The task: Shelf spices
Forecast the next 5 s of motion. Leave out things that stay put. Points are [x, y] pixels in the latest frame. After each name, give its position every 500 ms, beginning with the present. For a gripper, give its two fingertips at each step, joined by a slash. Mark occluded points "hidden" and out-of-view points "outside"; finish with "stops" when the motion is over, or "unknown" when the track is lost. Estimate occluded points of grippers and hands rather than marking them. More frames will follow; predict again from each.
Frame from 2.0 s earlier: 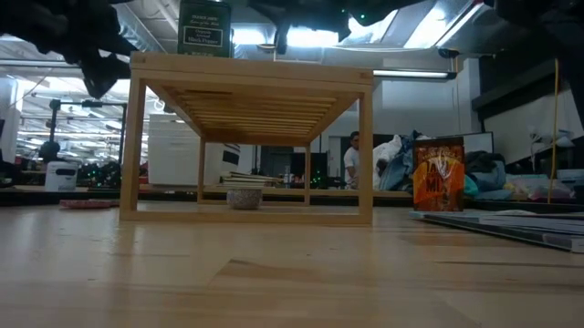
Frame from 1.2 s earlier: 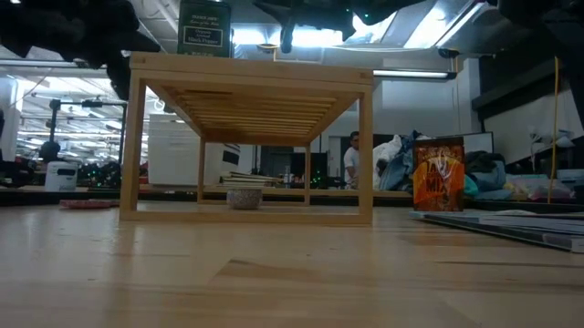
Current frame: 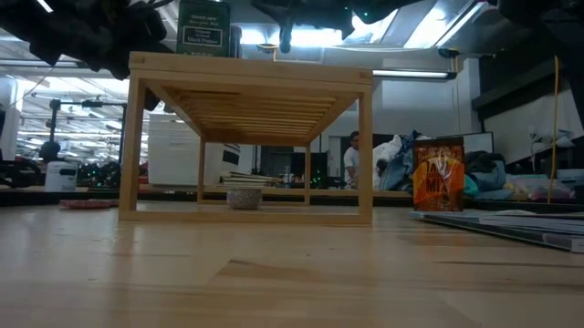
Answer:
robot's left gripper: [190, 85]/[183, 67] [194, 78]/[187, 62] [197, 86]/[193, 73] [198, 92]/[196, 80] [199, 73]/[193, 62] [193, 60]/[180, 34] [183, 48]/[166, 12] [193, 46]/[176, 8] [208, 52]/[195, 20] [212, 44]/[200, 12] [213, 53]/[204, 26]

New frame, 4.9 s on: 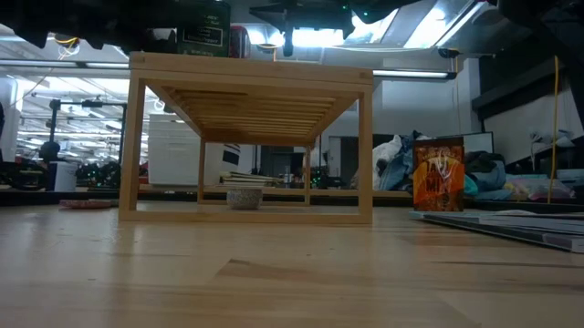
green black pepper tin: [203, 30] [203, 27] [183, 13] [121, 29] [83, 97] [79, 124] [90, 118] [91, 114] [90, 110] [82, 95] [77, 87]
robot's left gripper: [214, 54]/[204, 23] [211, 45]/[207, 34] [193, 14]/[188, 2] [126, 49]/[119, 39] [90, 112]/[83, 102] [92, 141]/[84, 131] [111, 125]/[103, 116] [110, 124]/[103, 115] [111, 120]/[104, 111] [100, 106]/[92, 94] [82, 100]/[72, 88]
robot's right gripper: [250, 4]/[250, 7] [250, 4]/[250, 7] [250, 4]/[250, 7] [250, 4]/[250, 7] [250, 3]/[250, 7] outside [275, 11]/[274, 14] outside outside [335, 37]/[334, 40] [343, 64]/[342, 67]

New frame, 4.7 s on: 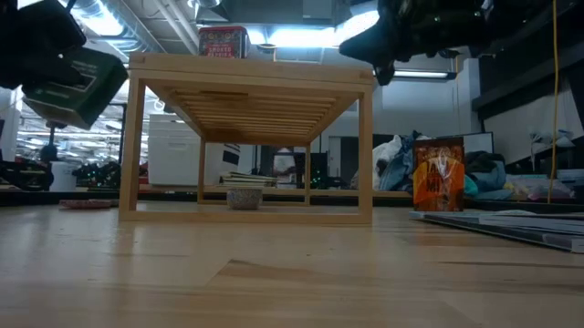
green black pepper tin: [77, 87] [78, 87] [84, 85] [92, 90] [94, 91] [91, 98] [85, 99] [76, 90] [58, 85] [40, 89] [77, 112]
robot's left gripper: [90, 98]/[80, 85] [83, 98]/[72, 87] [100, 95]/[92, 85] [115, 103]/[107, 93] [110, 100]/[99, 88] [109, 105]/[98, 93] [94, 134]/[85, 123] [99, 107]/[88, 91] [58, 100]/[43, 79] [36, 99]/[17, 74] [113, 123]/[103, 103]
robot's right gripper: [337, 47]/[337, 50] [344, 68]/[344, 71] stops

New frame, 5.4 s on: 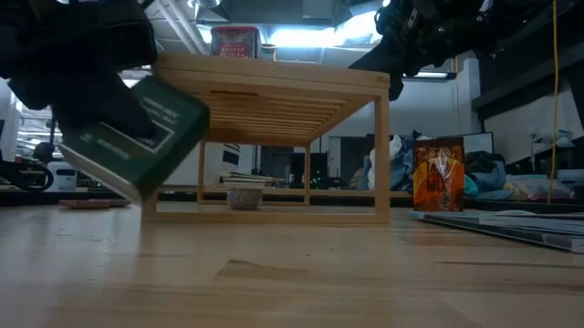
green black pepper tin: [135, 138] [136, 152] [138, 169] [121, 169] [96, 169] [94, 149] [101, 155] [145, 157] [204, 131] [231, 149] [243, 168]
wooden slatted shelf: [266, 138] [268, 138] [269, 138] [259, 141] [250, 143] stops
robot's left gripper: [153, 150]/[149, 134] [151, 165]/[148, 151] [149, 180]/[152, 169] [141, 186]/[147, 178] [113, 181]/[120, 170] [111, 129]/[108, 107] [124, 175]/[122, 154] [153, 167]/[153, 147] [219, 133]/[222, 114] [241, 165]/[246, 152] [249, 184]/[255, 176]

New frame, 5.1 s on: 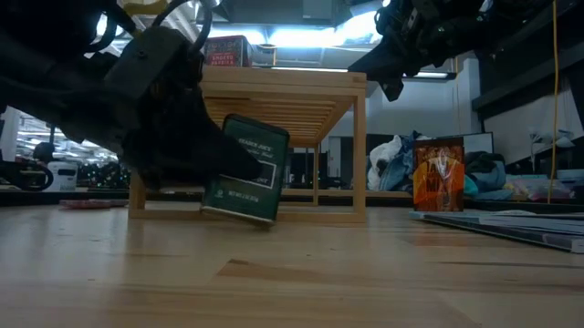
robot's left gripper: [249, 183]/[255, 175] [253, 179]/[259, 169] [255, 179]/[263, 168] [258, 183]/[272, 166] [272, 154]/[286, 134] [277, 112]/[289, 89] [267, 34]/outside [213, 12]/outside [182, 38]/[191, 29] [185, 55]/[190, 48] [191, 74]/[195, 67]
robot's right gripper: [345, 71]/[345, 73] [345, 71]/[345, 73] [345, 71]/[345, 73] [345, 71]/[345, 73] [345, 71]/[345, 73] [345, 70]/[345, 73] [345, 71]/[345, 73] [345, 71]/[345, 73] [345, 71]/[345, 73] [346, 70]/[346, 73] [338, 51]/[338, 54]

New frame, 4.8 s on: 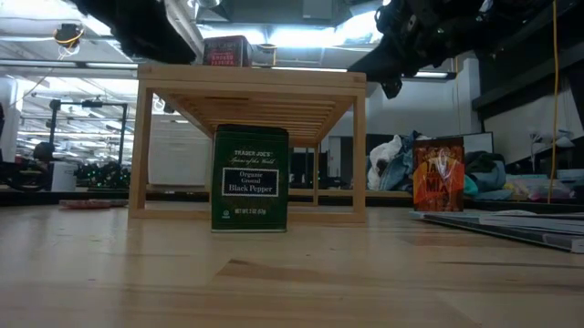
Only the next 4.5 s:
red smoked paprika tin: [227, 57] [227, 57] [235, 57] [246, 55] [249, 55] [250, 55] [250, 55] [251, 57] stops
robot's left gripper: [189, 65]/[194, 59] [198, 69]/[200, 61] [214, 80]/[214, 73] [231, 82]/[229, 77] [233, 79]/[230, 75] [232, 79]/[230, 73] [232, 79]/[230, 73] [233, 78]/[230, 72] [232, 79]/[229, 73] [228, 85]/[230, 82]
robot's right gripper: [344, 72]/[344, 74] [338, 29]/[337, 32] [339, 31]/[337, 34] [339, 32]/[338, 35] [313, 33]/[312, 37] [275, 43]/[274, 47] [262, 34]/[262, 38] [263, 48]/[263, 52] [265, 72]/[265, 75] [266, 78]/[266, 80]

